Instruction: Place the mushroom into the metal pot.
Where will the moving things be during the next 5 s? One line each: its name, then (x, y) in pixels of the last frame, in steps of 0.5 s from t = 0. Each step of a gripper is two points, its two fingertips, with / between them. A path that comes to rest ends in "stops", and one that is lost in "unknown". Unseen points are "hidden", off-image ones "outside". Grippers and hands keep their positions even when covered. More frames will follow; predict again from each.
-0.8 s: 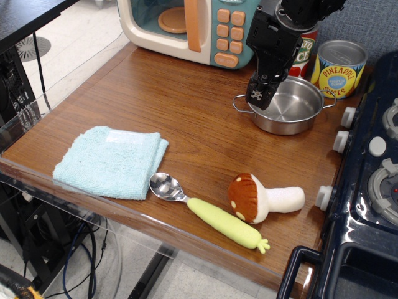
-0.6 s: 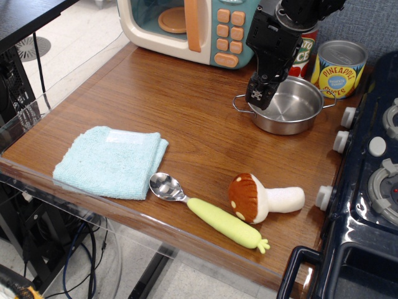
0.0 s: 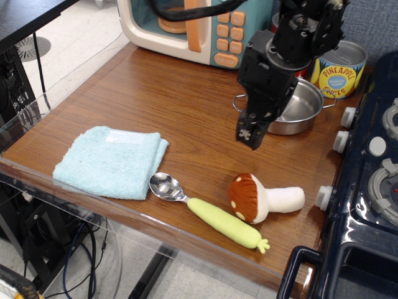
plush mushroom: (262, 199) (262, 201) (267, 198) (276, 188) (273, 155) (280, 92) (292, 65) (296, 80) (296, 94) (294, 99) (291, 96)
black robot gripper: (249, 145)/(271, 116) (239, 178)/(263, 152) (237, 200)/(257, 180) (243, 204)/(254, 192) (239, 174)/(250, 163) (251, 117)/(260, 107) (265, 91)/(274, 81) (268, 100)/(279, 86) (266, 108)/(281, 88) (261, 98)/(278, 74) (257, 84)/(274, 60)

